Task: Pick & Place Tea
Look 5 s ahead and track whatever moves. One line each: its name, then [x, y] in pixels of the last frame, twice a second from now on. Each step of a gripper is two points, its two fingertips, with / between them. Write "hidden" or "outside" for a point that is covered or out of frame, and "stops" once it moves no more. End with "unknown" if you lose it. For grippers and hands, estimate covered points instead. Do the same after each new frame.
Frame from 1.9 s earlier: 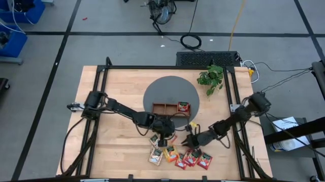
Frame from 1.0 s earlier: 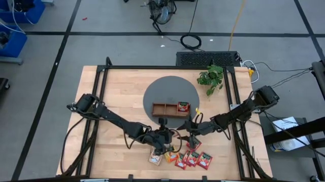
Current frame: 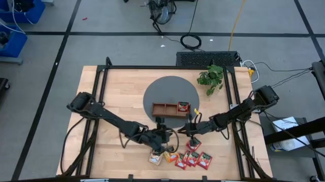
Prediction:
yellow tea packet: [174, 132] [172, 134] [173, 135] [173, 134] [174, 134] [173, 133] [171, 131] [169, 129] [168, 128] [167, 124] [167, 115]
robot's left gripper: [173, 129]/[173, 133] [168, 131]/[168, 140] [170, 130]/[170, 137] [169, 133]/[169, 133] [161, 130]/[161, 131] [162, 129]/[162, 129] [164, 127]/[164, 127] [164, 127]/[164, 127] [164, 126]/[164, 127] [155, 125]/[155, 128] [151, 123]/[152, 126]
robot's right gripper: [177, 132]/[177, 132] [177, 134]/[177, 133] [177, 135]/[177, 134] [177, 135]/[177, 134] [177, 135]/[177, 130] [169, 132]/[169, 126] [168, 131]/[168, 125] [166, 130]/[166, 126] [166, 128]/[166, 128] [167, 122]/[167, 122] [172, 105]/[172, 105]

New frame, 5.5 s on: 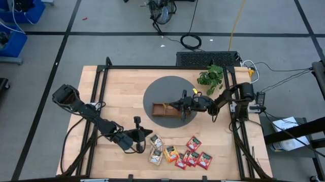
robot's left gripper: [153, 131]/[153, 131] [153, 132]/[153, 132] [153, 132]/[153, 133] [153, 132]/[153, 133] [153, 132]/[153, 134] [153, 134]/[153, 135] [152, 136]/[152, 137] [151, 142]/[151, 143] [149, 156]/[149, 158] [154, 164]/[154, 166] [154, 163]/[154, 164]
robot's right gripper: [169, 104]/[169, 104] [169, 104]/[169, 104] [169, 103]/[169, 103] [169, 103]/[170, 100] [172, 116]/[172, 112] [178, 138]/[178, 138] [180, 142]/[180, 142] [178, 144]/[178, 144] [165, 147]/[165, 147] [165, 151]/[164, 151] [163, 154]/[162, 151]

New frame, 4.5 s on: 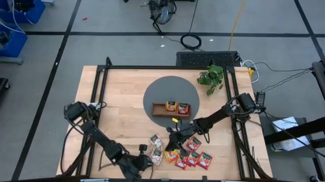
white tea packet: [156, 157] [156, 157] [156, 157] [157, 157] [158, 157] [159, 156] [160, 153] [160, 152] [161, 150] stops
robot's left gripper: [154, 164]/[154, 166] [154, 163]/[154, 164] [153, 158]/[153, 159] [154, 154]/[154, 155] [158, 160]/[158, 162] [157, 162]/[156, 163] [160, 157]/[160, 158] [160, 153]/[160, 155] stops
robot's right gripper: [165, 151]/[164, 151] [163, 154]/[162, 151] [162, 153]/[160, 150] [162, 153]/[161, 150] [162, 152]/[161, 148] [165, 157]/[164, 153] [168, 157]/[167, 153] [168, 155]/[167, 152] [166, 151]/[166, 151] [165, 145]/[164, 144] [168, 145]/[168, 140]

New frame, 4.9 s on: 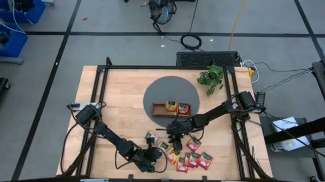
white tea packet: [161, 149] [163, 147] [163, 146] [162, 146] [162, 146] [163, 145] [163, 143] [163, 142] [163, 140] [163, 138] [160, 133]
white tea packet: hidden hidden hidden [161, 148] [161, 149] [162, 148] hidden hidden hidden hidden [165, 138]
robot's left gripper: [160, 153]/[160, 155] [162, 151]/[162, 152] [163, 150]/[163, 152] [163, 150]/[163, 152] [157, 160]/[157, 161] [165, 154]/[165, 156] [165, 151]/[165, 152] [165, 149]/[165, 150] [165, 150]/[165, 152] [159, 157]/[159, 158] [152, 154]/[153, 155]
robot's right gripper: [168, 144]/[168, 139] [167, 147]/[167, 142] [167, 145]/[167, 143] [165, 142]/[165, 142] [167, 138]/[167, 138] [168, 146]/[168, 144] [167, 148]/[167, 144] [168, 144]/[168, 143] [167, 142]/[167, 142] [168, 141]/[168, 141] [166, 128]/[166, 128]

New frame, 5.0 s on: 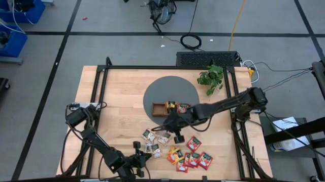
white tea packet: [160, 133] [157, 105] [158, 107] hidden hidden hidden hidden hidden [159, 106] stops
robot's left gripper: [152, 154]/[153, 155] [151, 153]/[152, 154] [150, 152]/[150, 153] [150, 153]/[150, 154] [150, 153]/[150, 154] [150, 152]/[150, 154] [149, 152]/[150, 153] [149, 151]/[149, 153] [165, 153]/[165, 154] [179, 155]/[179, 157] [192, 152]/[192, 154]
robot's right gripper: [166, 128]/[166, 128] [163, 101]/[163, 101] [161, 104]/[161, 104] [161, 104]/[161, 104] [159, 105]/[159, 104] [160, 103]/[160, 99] [161, 101]/[161, 97] [174, 123]/[174, 122] [187, 139]/[187, 139] [197, 144]/[197, 143] [200, 143]/[200, 143]

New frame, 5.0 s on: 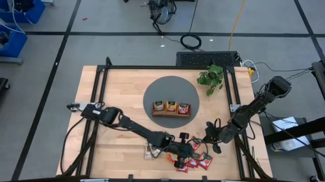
red tea packet: [193, 144] [193, 144] [194, 143] [196, 141] [198, 140] [199, 140] [200, 140] [200, 140] [192, 136] [188, 121] [183, 105]
robot's left gripper: [192, 152]/[192, 154] [191, 148]/[191, 149] [191, 145]/[191, 146] [193, 143]/[193, 144] [195, 142]/[195, 143] [196, 140]/[196, 141] [193, 140]/[193, 141] [165, 136]/[165, 137] [155, 142]/[155, 144] [157, 149]/[157, 151] [158, 147]/[158, 148]
robot's right gripper: [200, 143]/[200, 143] [200, 142]/[200, 140] [201, 140]/[202, 137] [202, 141]/[203, 139] [202, 142]/[203, 139] [203, 141]/[204, 139] [203, 139]/[203, 139] [201, 140]/[201, 140] [195, 135]/[195, 135] [190, 116]/[190, 116] [188, 105]/[188, 105]

